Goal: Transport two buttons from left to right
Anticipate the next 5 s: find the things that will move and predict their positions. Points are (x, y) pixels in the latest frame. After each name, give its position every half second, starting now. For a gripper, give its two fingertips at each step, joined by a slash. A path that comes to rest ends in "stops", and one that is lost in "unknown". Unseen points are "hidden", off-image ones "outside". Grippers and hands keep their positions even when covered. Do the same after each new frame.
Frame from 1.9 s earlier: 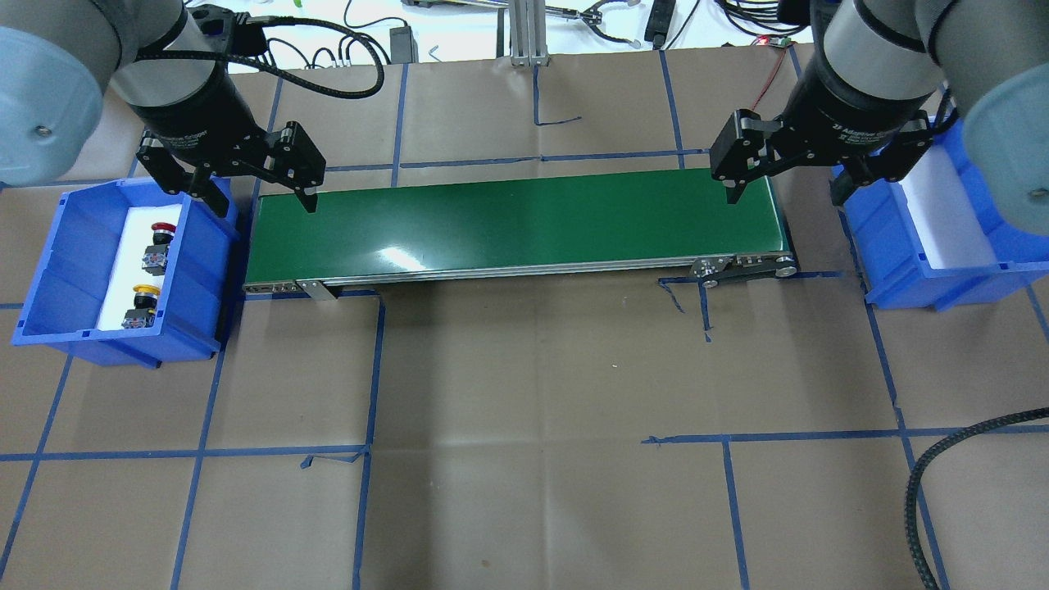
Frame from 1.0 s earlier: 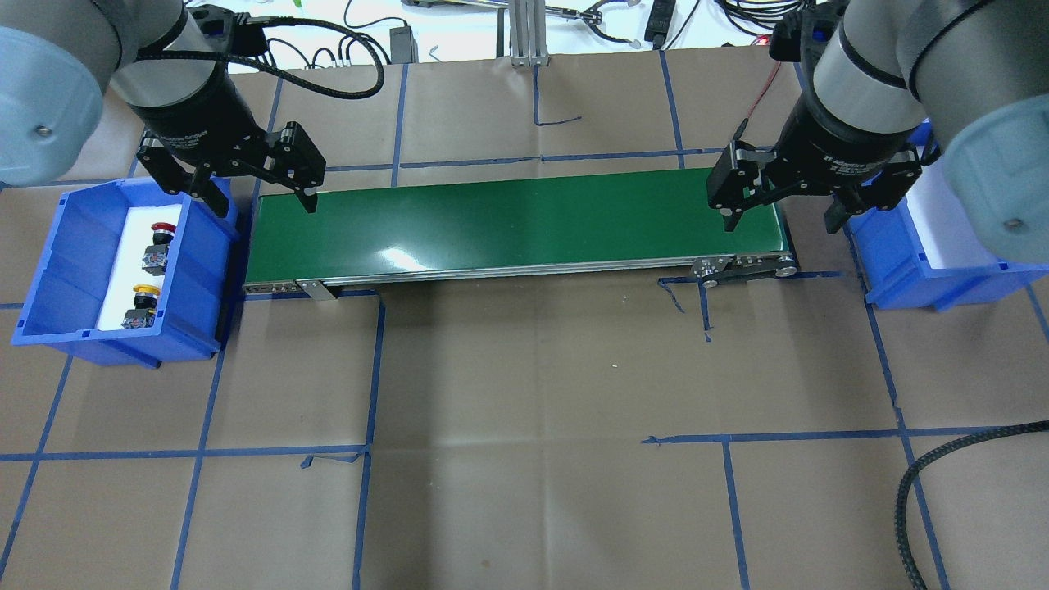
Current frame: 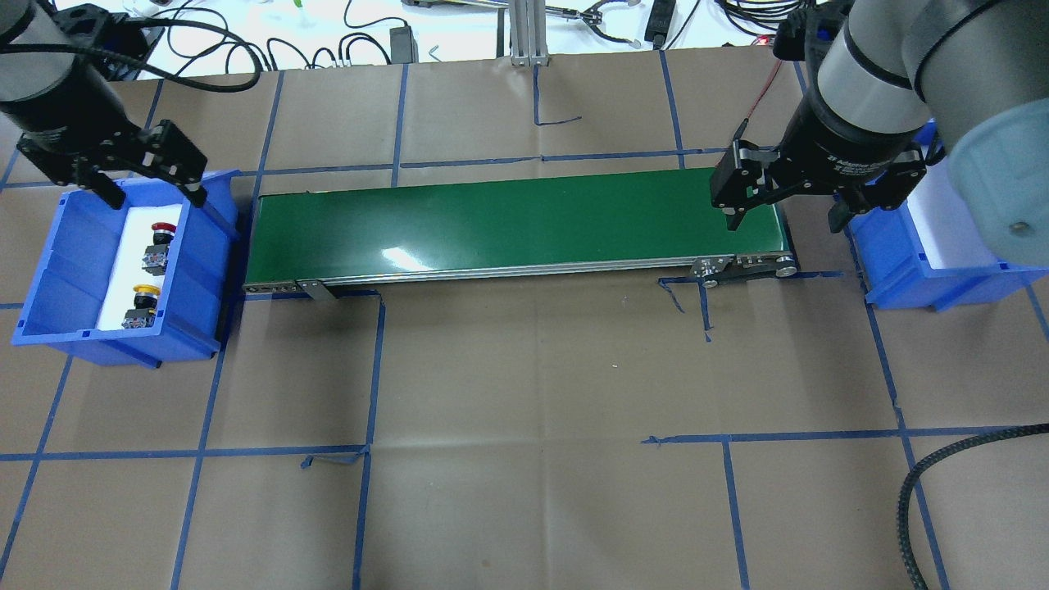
yellow-capped push button: (143, 305) (143, 305) (143, 305) (143, 305) (143, 305) (143, 305) (143, 305) (143, 305) (137, 303) (110, 290) (53, 250)
robot's left gripper: (124, 202)/(201, 200) (4, 240)/(76, 238) outside/(49, 268) (15, 269)/(80, 266) (54, 281)/(115, 278) (91, 300)/(148, 298) (112, 314)/(167, 312) (115, 316)/(169, 314) (136, 319)/(161, 317) (106, 296)/(132, 295) (34, 250)/(62, 248)

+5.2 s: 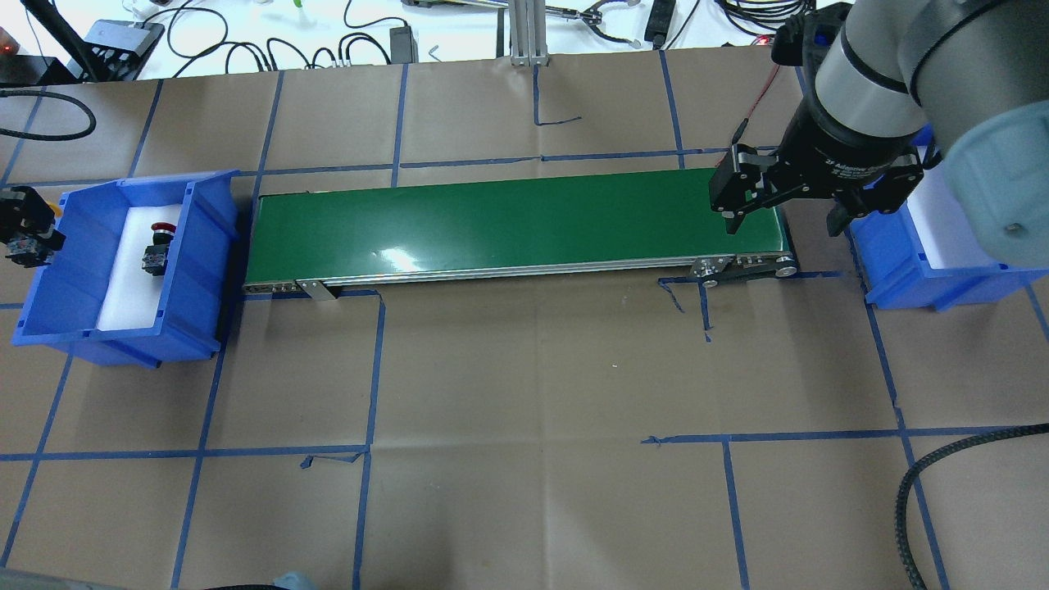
yellow-capped push button: (33, 236) (135, 178) (236, 169) (304, 183) (334, 208) (350, 222) (362, 222) (376, 221) (391, 221) (404, 219) (423, 218)
robot's left gripper: (30, 235)/(59, 233) (127, 182)/(156, 182) (251, 176)/(280, 176) (317, 201)/(344, 201) (334, 226)/(359, 226) (331, 226)/(365, 226) (297, 182)/(357, 183) (258, 149)/(328, 149) (231, 151)/(304, 153) (157, 155)/(227, 158) (46, 182)/(113, 183)

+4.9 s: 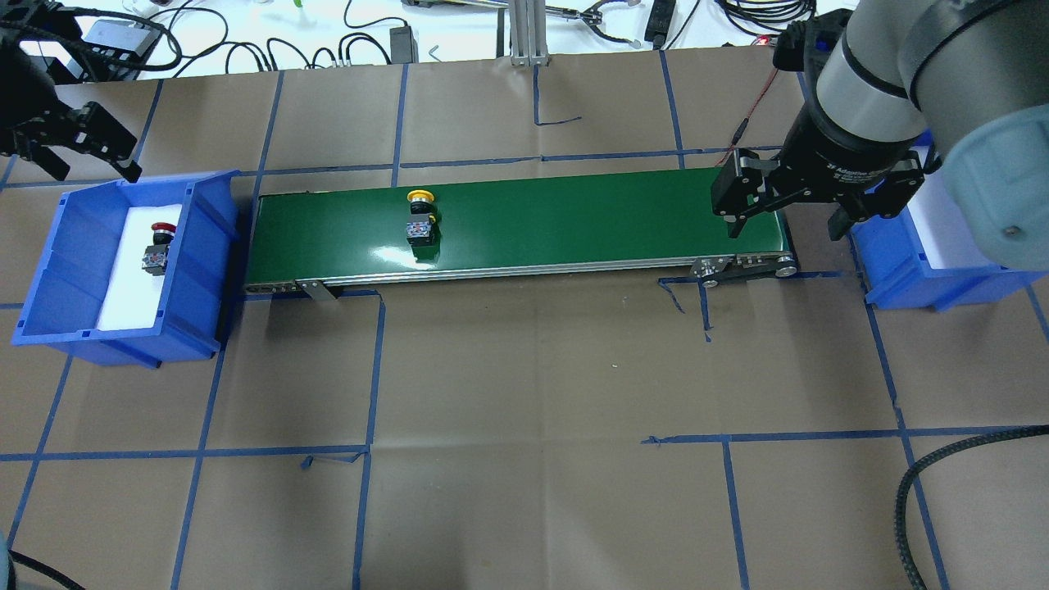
yellow-capped push button: (421, 218) (431, 218) (441, 216) (459, 215) (479, 214) (496, 213) (510, 212) (524, 210) (541, 209) (557, 208) (572, 207)
red-capped push button: (159, 247) (159, 247) (159, 247) (159, 247) (159, 247) (159, 247) (153, 241) (144, 232) (118, 211) (92, 190) (163, 176)
robot's left gripper: (65, 174)/(133, 175) (36, 196)/(100, 194) (71, 209)/(130, 209) (107, 230)/(162, 231) (127, 237)/(180, 238) (135, 241)/(185, 241) (151, 240)/(173, 240) (139, 223)/(158, 223) (96, 201)/(117, 201) (71, 181)/(95, 180) (154, 163)/(178, 163)
robot's right gripper: (736, 228)/(828, 231) (736, 228)/(828, 231) (736, 228)/(828, 231) (736, 228)/(828, 231) (736, 228)/(828, 231) (736, 228)/(828, 231) (736, 230)/(828, 232) (736, 230)/(828, 233) (736, 230)/(828, 233) (734, 228)/(825, 230) (725, 204)/(812, 206)

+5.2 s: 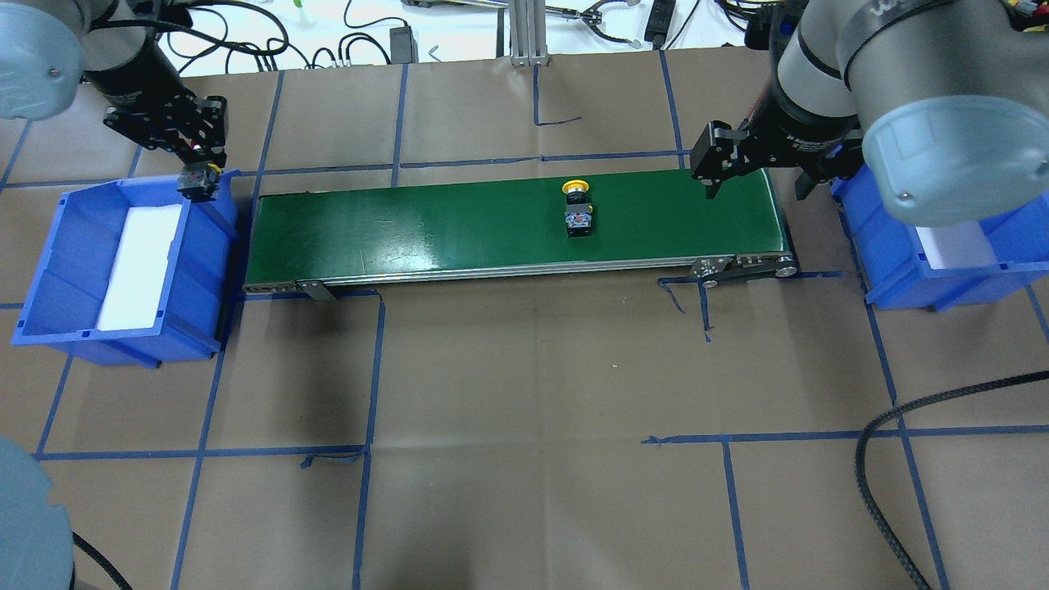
yellow-capped push button: (577, 206) (592, 206) (607, 205) (622, 205) (637, 204) (650, 203) (660, 202) (689, 188) (784, 158) (978, 142) (1002, 187)
red-capped push button: (198, 172) (257, 194) (281, 214) (302, 221) (318, 221) (332, 221) (345, 220) (361, 219) (375, 218) (389, 216) (403, 216)
robot's left gripper: (192, 162)/(216, 161) (252, 187)/(275, 185) (278, 206)/(299, 204) (293, 211)/(313, 210) (292, 200)/(328, 199) (257, 170)/(319, 168) (249, 174)/(319, 173) (237, 201)/(315, 199) (235, 224)/(314, 222) stops
robot's right gripper: (714, 191)/(797, 193) (691, 160)/(763, 162) (641, 144)/(704, 154) (627, 167)/(686, 177) (627, 168)/(684, 174) (625, 185)/(682, 191) (634, 203)/(676, 207) (662, 195)/(687, 196) (761, 152)/(791, 153) (959, 141)/(991, 140) (993, 193)/(1022, 192)

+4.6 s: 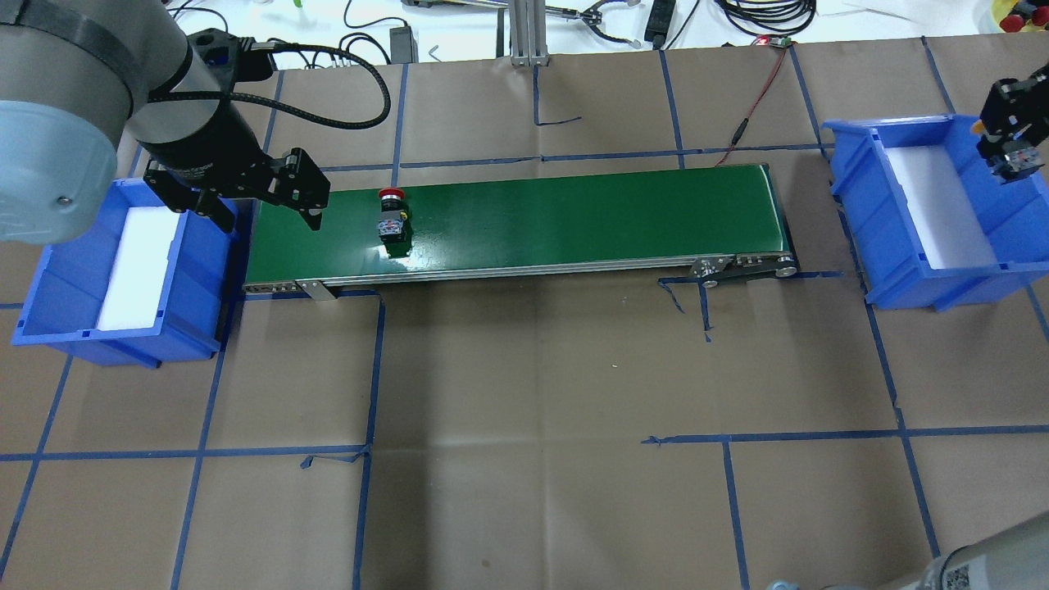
yellow-capped push button: (1008, 151) (1001, 196) (973, 226) (953, 240) (943, 245) stops
red-capped push button: (392, 216) (406, 216) (420, 215) (433, 214) (448, 212) (463, 211) (478, 209) (493, 208) (508, 207) (523, 207) (539, 205)
robot's right gripper: (984, 150)/(1016, 149) (986, 200)/(1015, 199) (957, 225)/(983, 224) (933, 249)/(958, 249) (927, 250)/(956, 251) (921, 232)/(969, 233) (944, 179)/(1008, 176) (950, 130)/(1025, 127) (846, 116)/(926, 122) (716, 124)/(795, 134) (672, 141)/(751, 147)

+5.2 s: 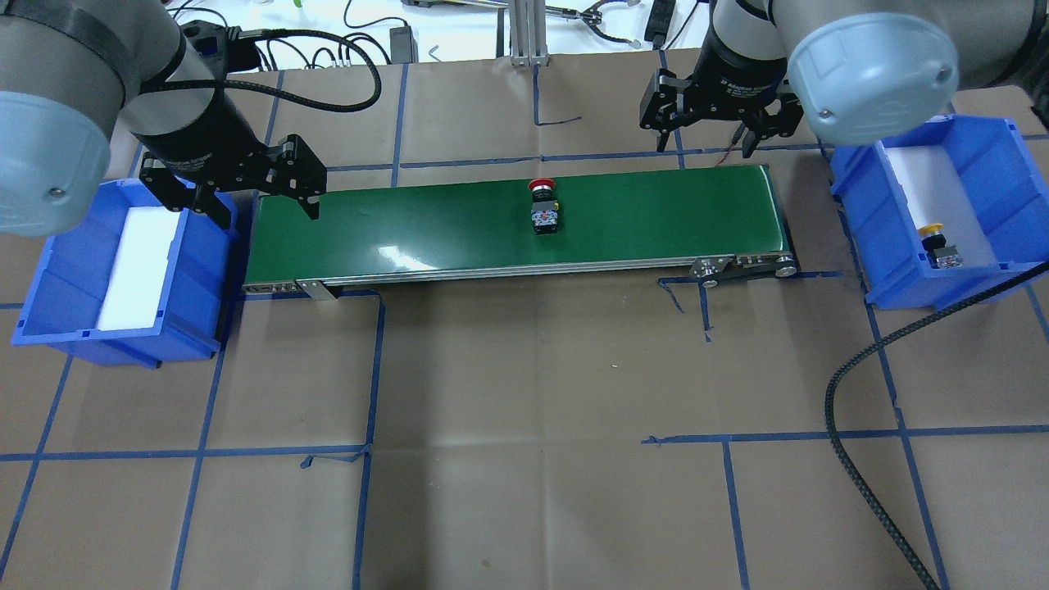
red-capped push button: (544, 205) (559, 205) (569, 204) (583, 203) (601, 202) (620, 200) (634, 200) (648, 199) (672, 191) (744, 164) (905, 129)
robot's right gripper: (666, 145)/(744, 150) (662, 148)/(740, 153) (661, 155)/(736, 160) (653, 161)/(723, 166) (640, 168)/(703, 173) (624, 167)/(684, 171) (616, 181)/(674, 186) (620, 200)/(676, 203) (646, 198)/(673, 198) (711, 169)/(738, 168) (888, 126)/(921, 124)

